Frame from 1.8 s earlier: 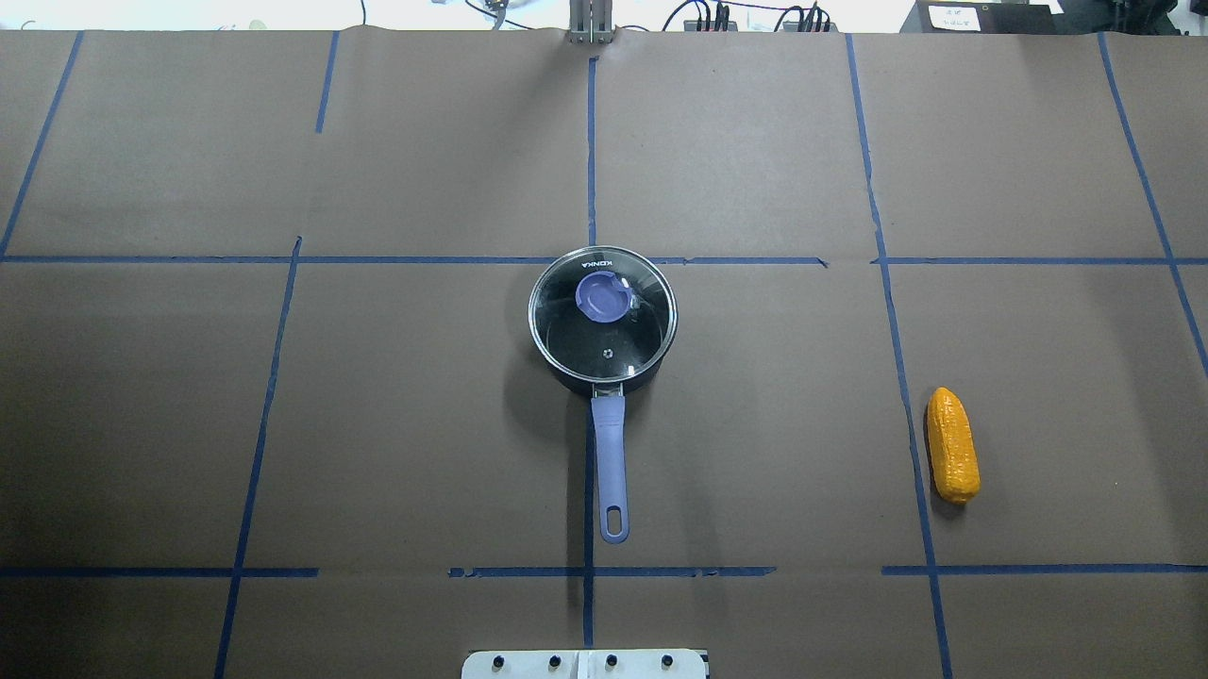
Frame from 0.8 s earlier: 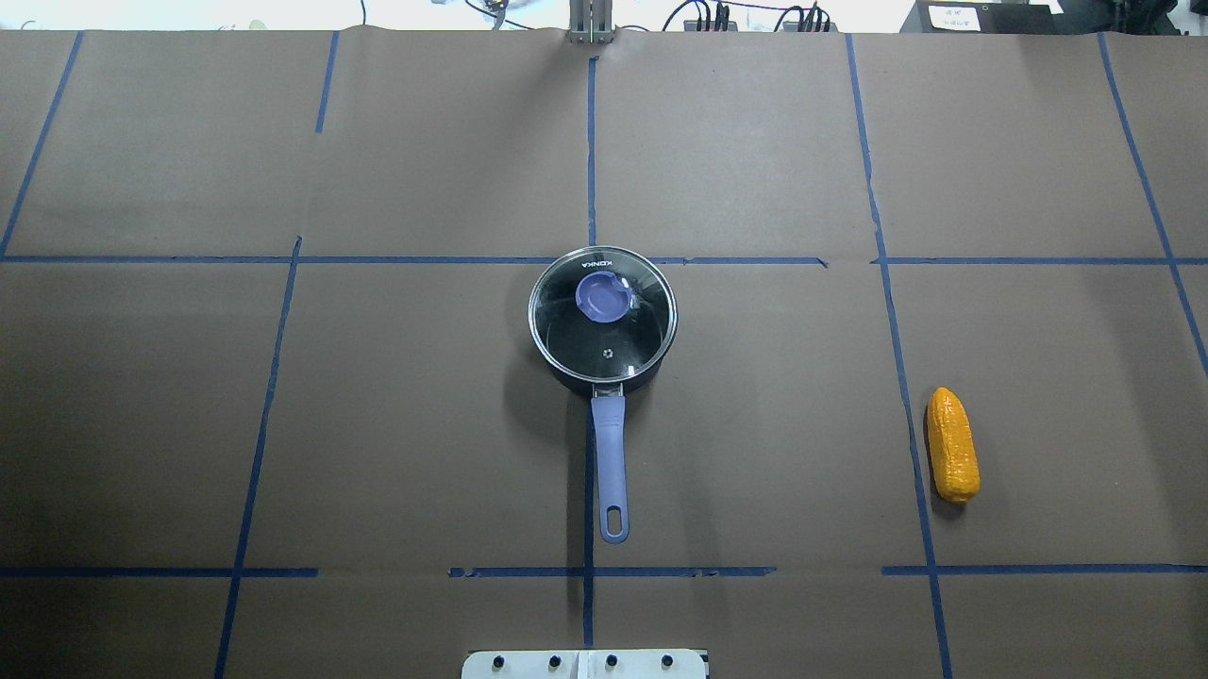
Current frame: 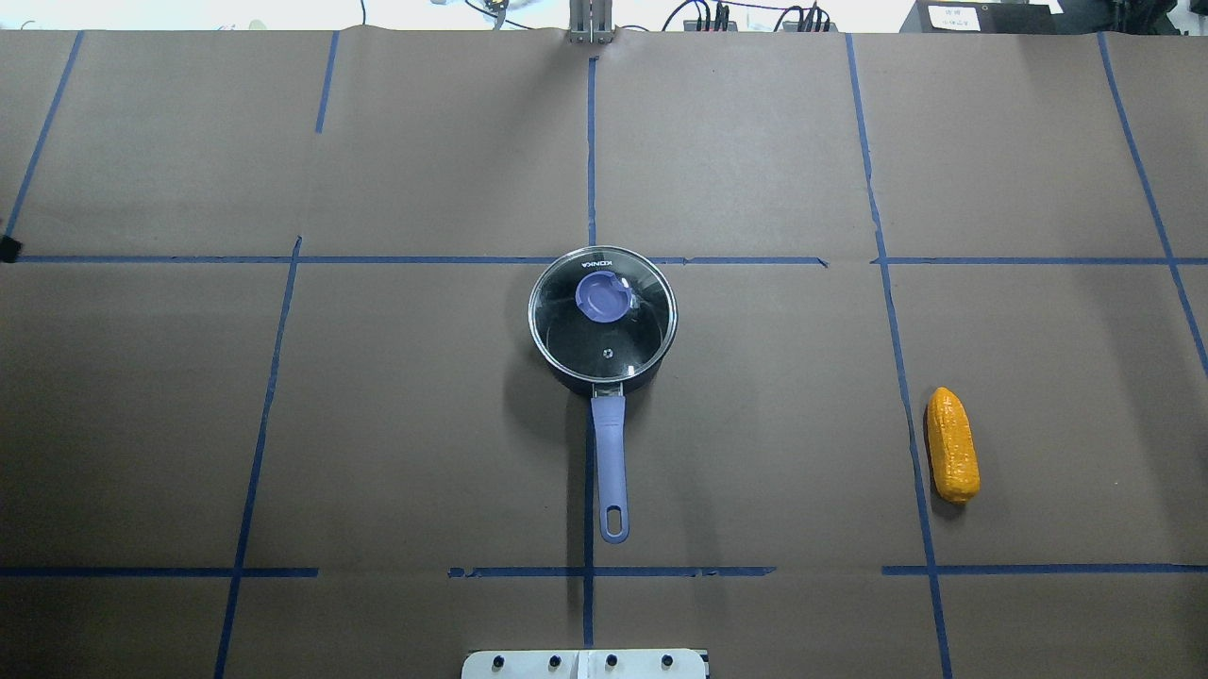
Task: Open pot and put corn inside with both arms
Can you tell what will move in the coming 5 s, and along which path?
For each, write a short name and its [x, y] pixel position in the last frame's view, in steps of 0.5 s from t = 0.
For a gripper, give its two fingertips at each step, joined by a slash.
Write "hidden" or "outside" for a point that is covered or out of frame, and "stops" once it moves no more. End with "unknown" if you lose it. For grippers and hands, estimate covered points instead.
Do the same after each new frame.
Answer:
robot's left gripper: outside/[13, 255] [159, 236]/[241, 245] [330, 261]/[420, 265] [488, 259]/[576, 258] [560, 286]/[641, 285] [566, 295]/[645, 295] [564, 298]/[640, 298] [565, 298]/[640, 298] [566, 298]/[640, 297] [564, 303]/[639, 301] [568, 315]/[643, 311]

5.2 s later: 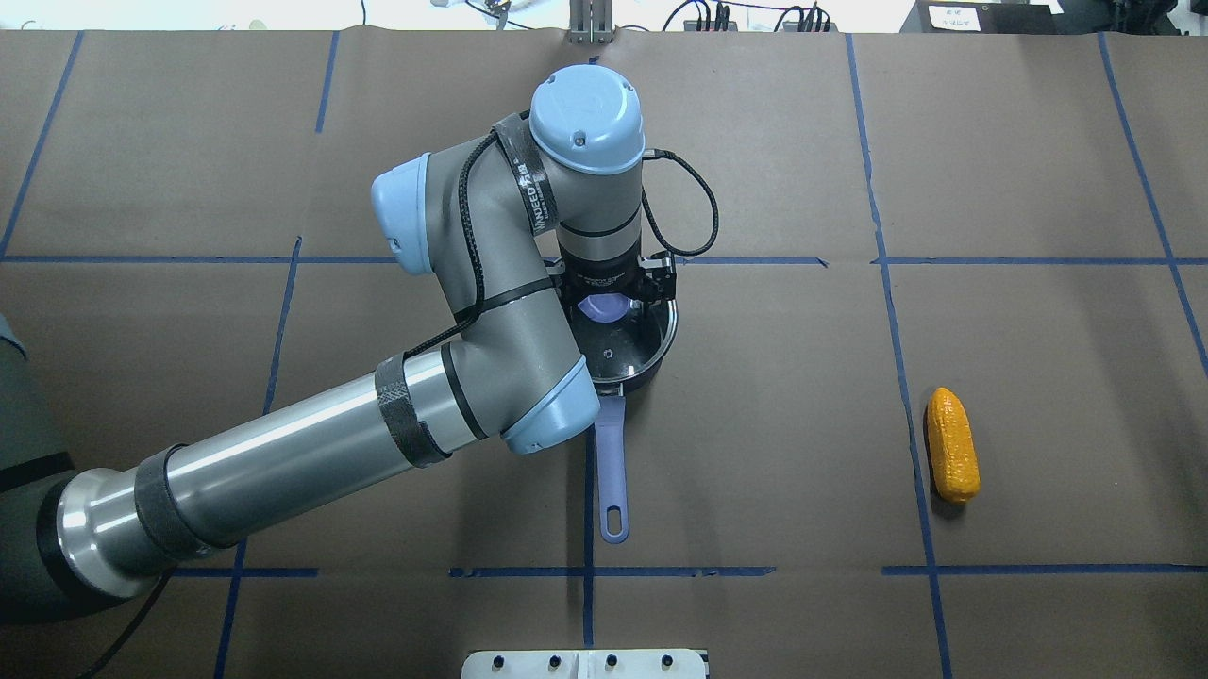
glass lid with blue knob: [602, 313] [605, 313] [607, 311] [577, 313] [514, 321] [451, 329] [411, 339] [400, 349] [393, 355] [394, 361] [396, 364]
robot's left gripper: [572, 316]/[643, 312] [581, 317]/[637, 313] [583, 313]/[635, 309] [568, 314]/[623, 310] [488, 319]/[543, 316] [406, 326]/[460, 328] [381, 342]/[433, 343] [373, 351]/[424, 353] [363, 359]/[412, 361] [363, 361]/[412, 363] [354, 360]/[425, 363]
robot's right gripper: outside outside outside outside outside [1200, 213]/outside [1120, 234]/[1200, 243] [1028, 271]/[1107, 280] [983, 298]/[1059, 310] [984, 304]/[1060, 315] [971, 326]/[1047, 336]

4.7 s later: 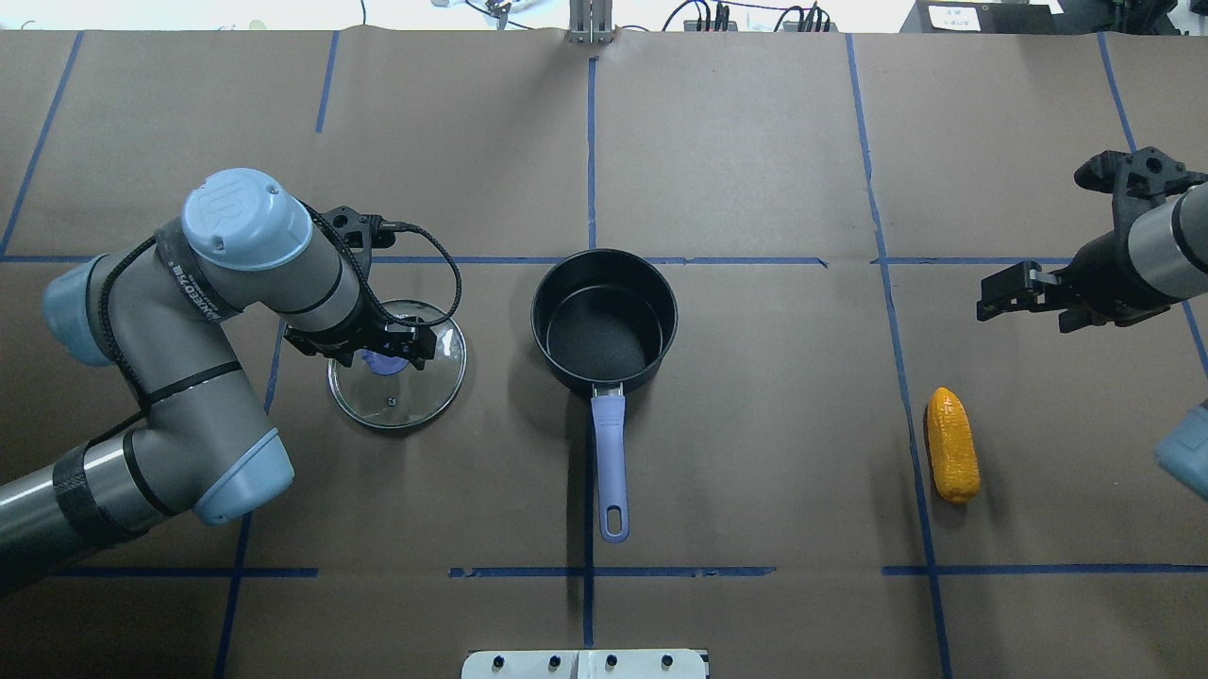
yellow corn cob: [951, 445] [951, 445] [951, 445] [951, 445] [951, 445] [950, 445] [948, 444] [939, 435] [909, 414] [818, 372] [724, 338]
robot's left gripper: [360, 361]/[417, 364] [354, 358]/[425, 359] [323, 334]/[401, 330] [310, 317]/[389, 311] [298, 305]/[378, 298] [274, 291]/[356, 282] [157, 252]/[239, 249] outside/[59, 238] outside outside outside
robot's right gripper: [982, 312]/[1058, 322] [953, 345]/[1030, 354] [924, 392]/[1000, 398] [914, 424]/[988, 429] [916, 435]/[989, 439] [920, 443]/[980, 447] [931, 446]/[961, 448] [918, 435]/[948, 437] [876, 404]/[907, 406] [760, 357]/[793, 359] [655, 312]/[688, 315]

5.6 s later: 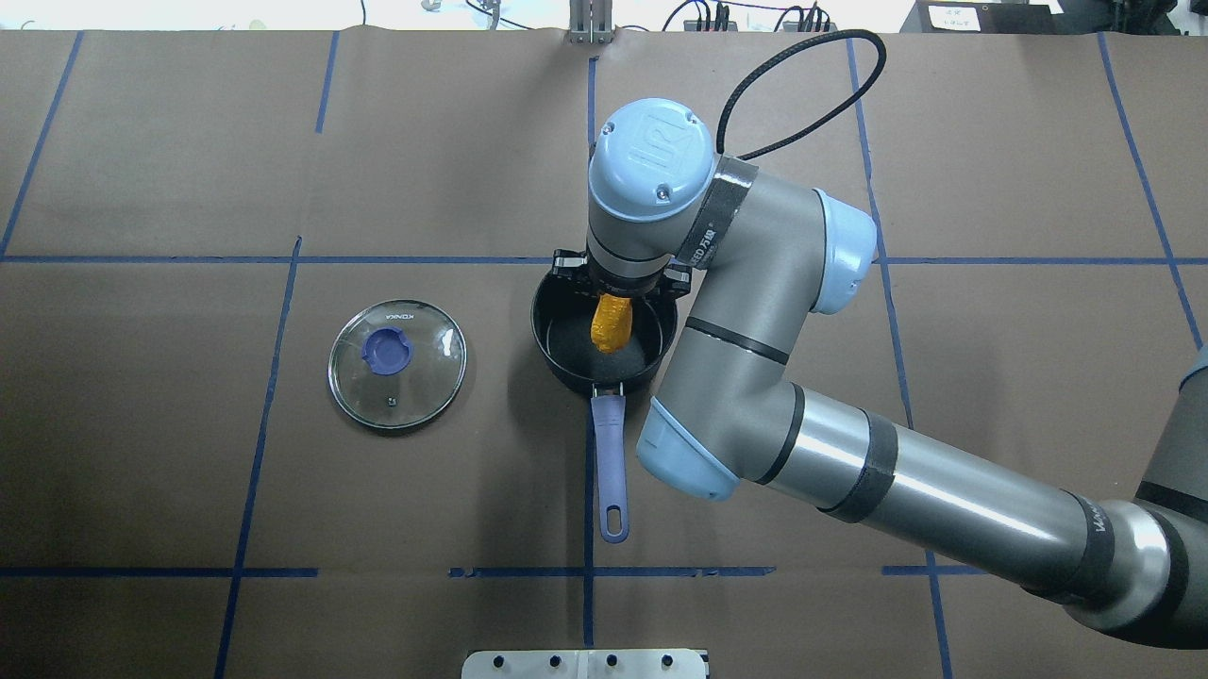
yellow corn cob: [613, 306] [612, 322] [589, 343] stops
robot's right gripper: [600, 295]/[632, 299] [584, 290]/[646, 298] [625, 266]/[702, 273] [783, 247]/[859, 240] [955, 234]/[1029, 225] [1164, 252]/outside outside outside stops

